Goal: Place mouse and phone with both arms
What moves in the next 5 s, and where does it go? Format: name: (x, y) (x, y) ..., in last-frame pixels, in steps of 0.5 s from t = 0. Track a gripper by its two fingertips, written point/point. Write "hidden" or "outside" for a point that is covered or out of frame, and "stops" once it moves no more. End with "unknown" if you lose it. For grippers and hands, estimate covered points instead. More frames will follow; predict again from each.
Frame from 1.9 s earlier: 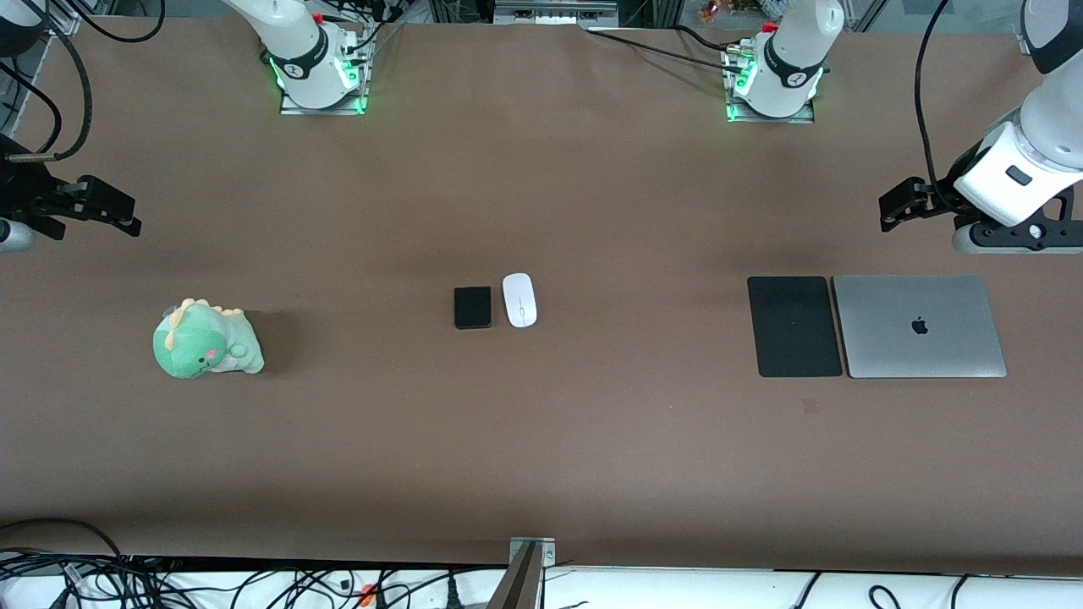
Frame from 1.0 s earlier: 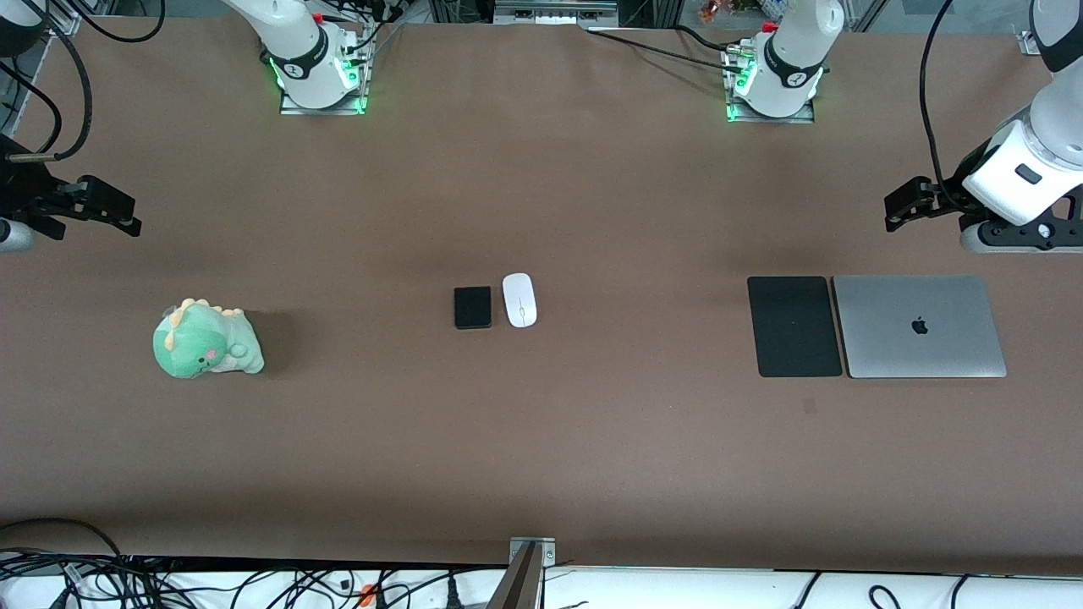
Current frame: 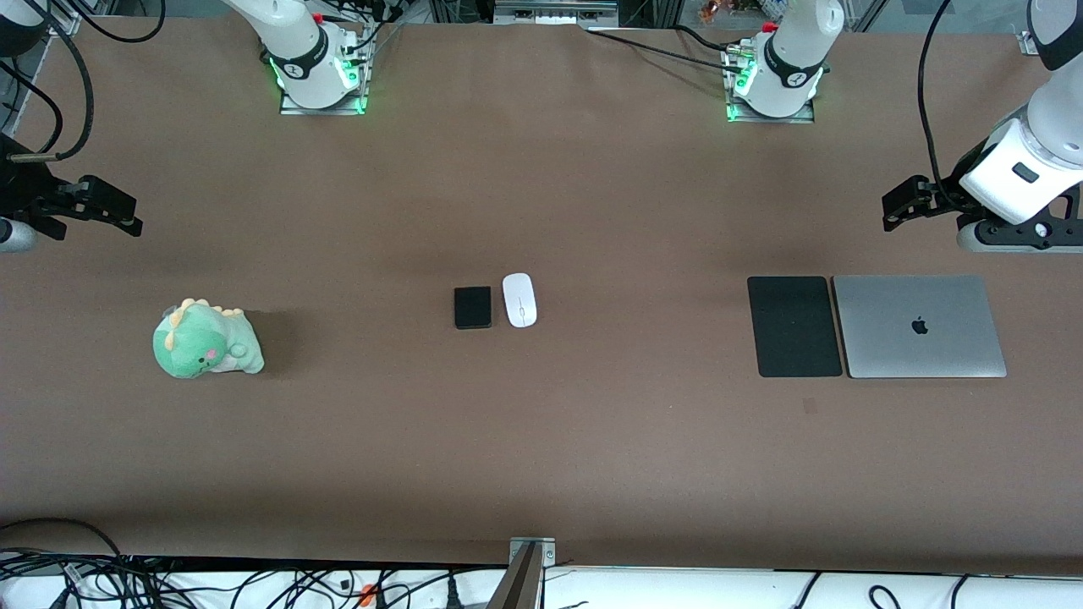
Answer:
white computer mouse: (520, 299) (520, 299) (520, 299) (520, 299) (520, 299) (520, 299) (520, 299) (520, 299) (521, 300) (538, 313) (580, 345)
robot's left gripper: (888, 224)/(956, 224) (888, 224)/(956, 224) (888, 224)/(956, 224) (861, 225)/(926, 227) (718, 257)/(774, 254) (565, 261)/(614, 252) (503, 276)/(545, 261) (491, 292)/(531, 276) (496, 297)/(535, 282) (507, 304)/(534, 296) (572, 336)/(601, 332)
robot's right gripper: (67, 233)/(136, 230) (67, 233)/(136, 230) (67, 233)/(136, 230) (66, 233)/(136, 231) (66, 239)/(136, 236) (94, 242)/(166, 235) (107, 241)/(177, 233) (162, 269)/(223, 267) (210, 295)/(267, 293) (215, 303)/(272, 301) (247, 315)/(302, 316)

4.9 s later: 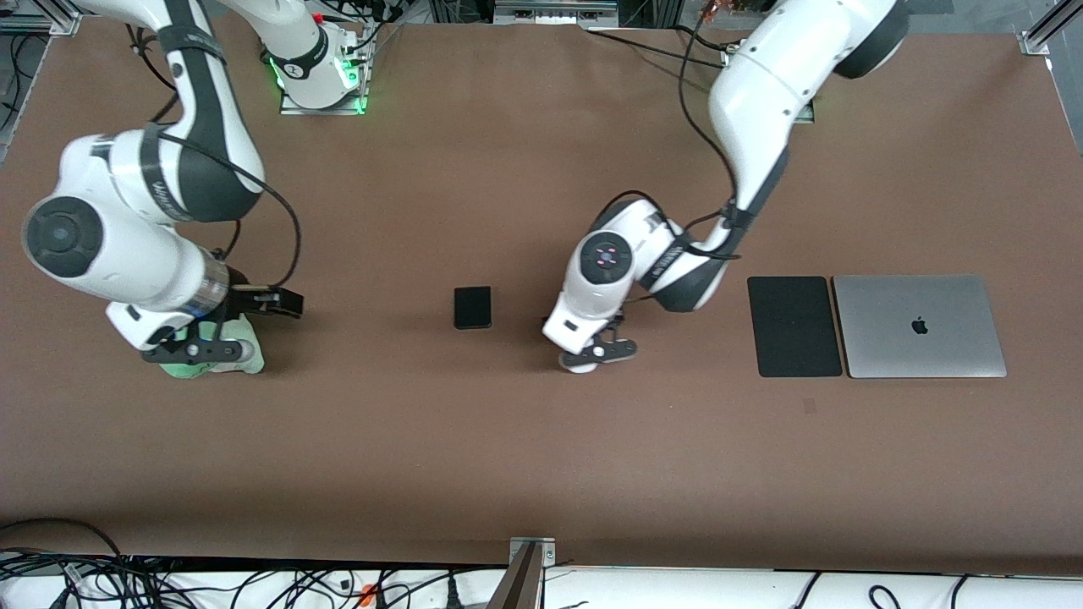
white computer mouse: (580, 345) hidden (790, 328) stops
small black phone: (472, 306) (472, 306) (472, 306) (472, 306) (472, 306) (472, 306) (472, 306) (436, 333) (385, 344) (335, 350) (314, 352)
robot's left gripper: (560, 336)/(590, 331) (667, 327)/(698, 325) (782, 319)/(811, 319) (780, 313)/(811, 314) (785, 322)/(831, 322) (830, 312)/(888, 312) (858, 254)/(928, 257) (856, 217)/(932, 222) (902, 189)/(977, 191) (897, 197)/(970, 201) (897, 196)/(970, 200)
robot's right gripper: (238, 313)/(293, 312) (333, 336)/(384, 341) (419, 340)/(466, 344) (440, 320)/(484, 321) (447, 314)/(490, 313) (453, 312)/(496, 310) (458, 314)/(493, 312) (423, 329)/(460, 325) (322, 359)/(361, 356) (290, 358)/(327, 357) (288, 356)/(332, 356)

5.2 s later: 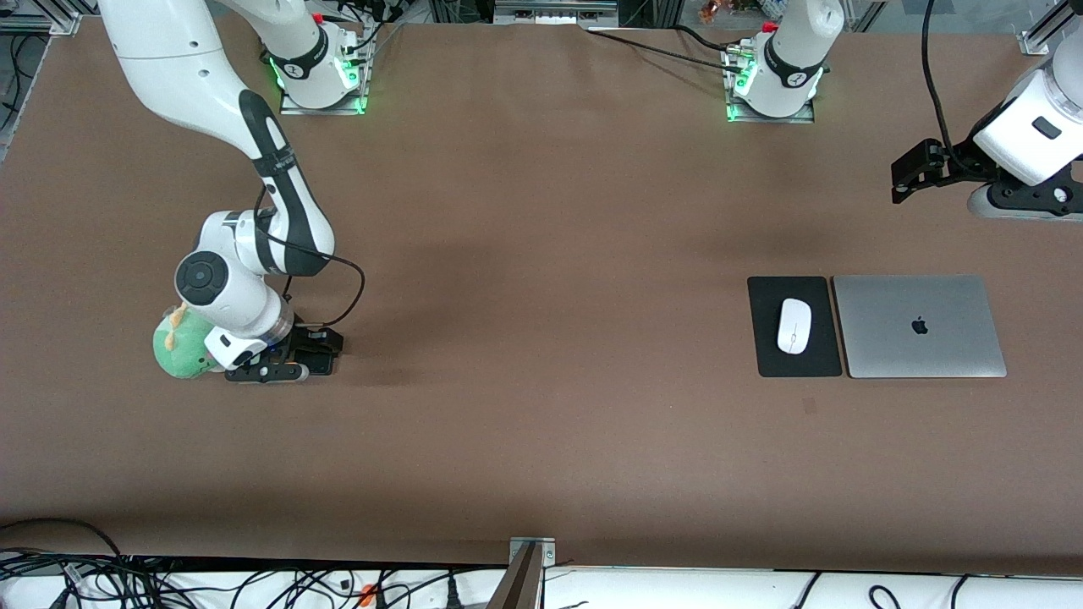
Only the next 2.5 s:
robot's right gripper: (287, 354)/(332, 353) (255, 347)/(304, 347) (191, 303)/(244, 303) (120, 242)/(180, 242) (66, 223)/(135, 225) (41, 219)/(112, 222)

